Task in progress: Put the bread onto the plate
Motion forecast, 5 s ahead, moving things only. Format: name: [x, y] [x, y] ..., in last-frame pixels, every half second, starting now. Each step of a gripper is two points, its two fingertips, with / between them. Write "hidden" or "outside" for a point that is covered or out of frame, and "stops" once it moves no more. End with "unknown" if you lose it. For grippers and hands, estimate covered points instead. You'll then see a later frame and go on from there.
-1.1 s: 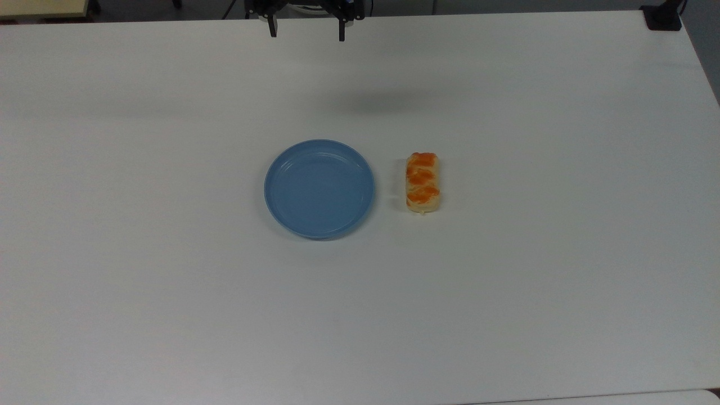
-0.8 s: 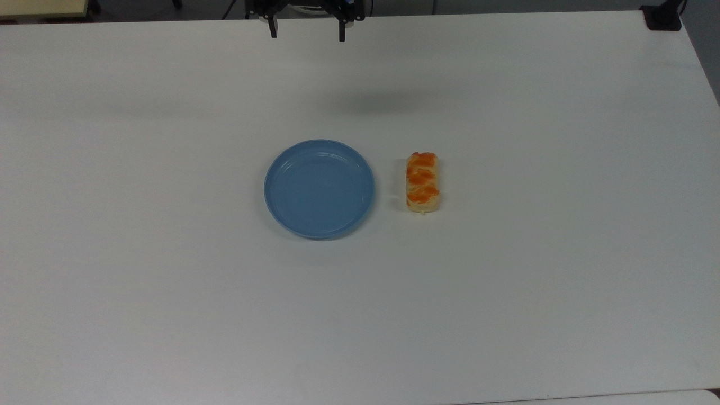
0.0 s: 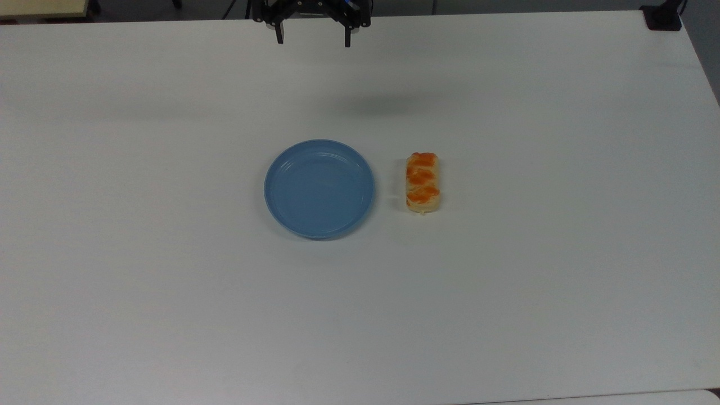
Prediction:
golden bread roll: [423, 182] [423, 182] [423, 182] [423, 182] [423, 183] [423, 184] [368, 165] [312, 183] [311, 189] stops
gripper: [285, 43]/[344, 46] [312, 72]/[370, 72] [373, 124]/[426, 127] [389, 160]/[438, 164] [402, 177]/[449, 180] [417, 181]/[432, 182] [366, 159]/[381, 159] [305, 178]/[322, 179] [295, 185]/[339, 185] [278, 142]/[333, 148] [229, 56]/[291, 67]

